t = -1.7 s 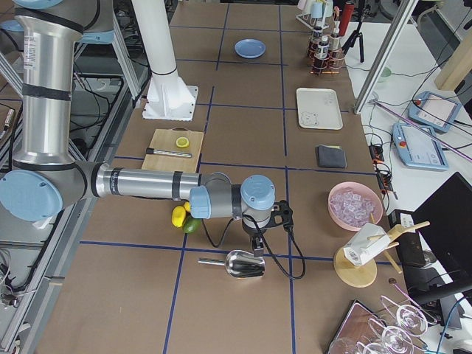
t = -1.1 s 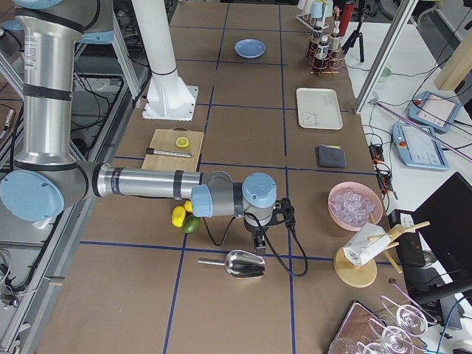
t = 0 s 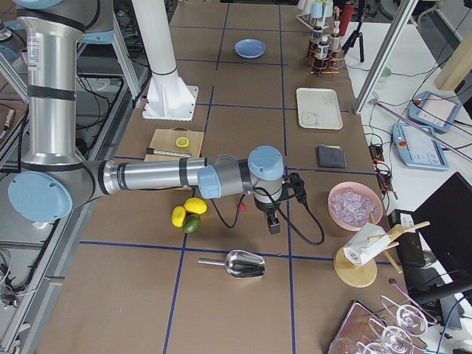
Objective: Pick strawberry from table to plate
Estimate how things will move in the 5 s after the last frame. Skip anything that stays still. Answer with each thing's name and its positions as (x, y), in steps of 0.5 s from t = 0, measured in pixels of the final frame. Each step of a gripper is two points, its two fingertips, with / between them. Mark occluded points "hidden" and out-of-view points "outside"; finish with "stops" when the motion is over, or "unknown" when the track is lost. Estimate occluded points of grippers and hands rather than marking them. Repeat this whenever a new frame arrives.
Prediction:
blue plate: (250, 49) (250, 49) (250, 49) (249, 50) (249, 50) (251, 51) (255, 62) (253, 91) (247, 101) stops
robot's left gripper: outside/(270, 6) (274, 14)/(266, 19) (261, 32)/(258, 35) (254, 41)/(252, 44) (251, 46)/(249, 48) (252, 46)/(252, 46) (259, 56)/(259, 56) (253, 88)/(253, 88) (248, 96)/(248, 96) (256, 83)/(253, 86) (275, 40)/(268, 47)
robot's right gripper: (265, 205)/(272, 229) (267, 204)/(274, 228) (265, 206)/(273, 230) (264, 207)/(272, 231) (264, 207)/(271, 231) (265, 206)/(272, 231) (265, 206)/(272, 231) (265, 207)/(272, 231) (264, 208)/(271, 232) (267, 200)/(275, 224) (268, 178)/(280, 199)

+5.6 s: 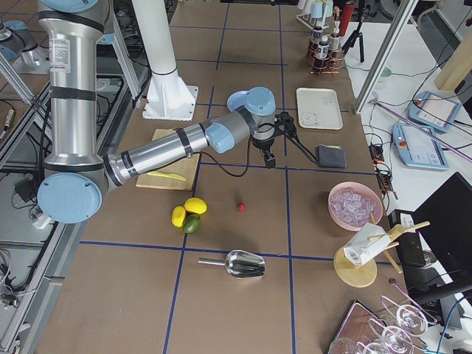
small red strawberry: (241, 207) (241, 207) (241, 207) (241, 207) (241, 207) (243, 204) (247, 187) (250, 145) (253, 103) (250, 103) (247, 103)
robot's left gripper: (274, 7)/(269, 11) outside/(261, 4) (260, 2)/(257, 6) stops
robot's right gripper: (260, 147)/(269, 166) (256, 147)/(264, 166) (247, 176)/(253, 196) (246, 191)/(252, 209) (243, 193)/(249, 209) (240, 200)/(243, 209) (248, 183)/(250, 189) (260, 130)/(262, 136) (253, 102)/(254, 106) (248, 102)/(248, 105) (246, 102)/(246, 107)

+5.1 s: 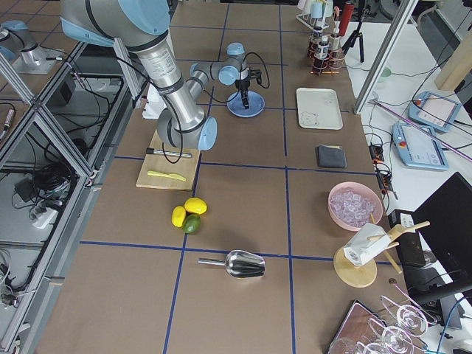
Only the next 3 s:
robot's right gripper: (247, 101)/(247, 108) (265, 101)/(265, 111) (293, 127)/(300, 140) (299, 177)/(307, 196) (274, 213)/(278, 235) (267, 218)/(271, 241) (267, 218)/(271, 242)

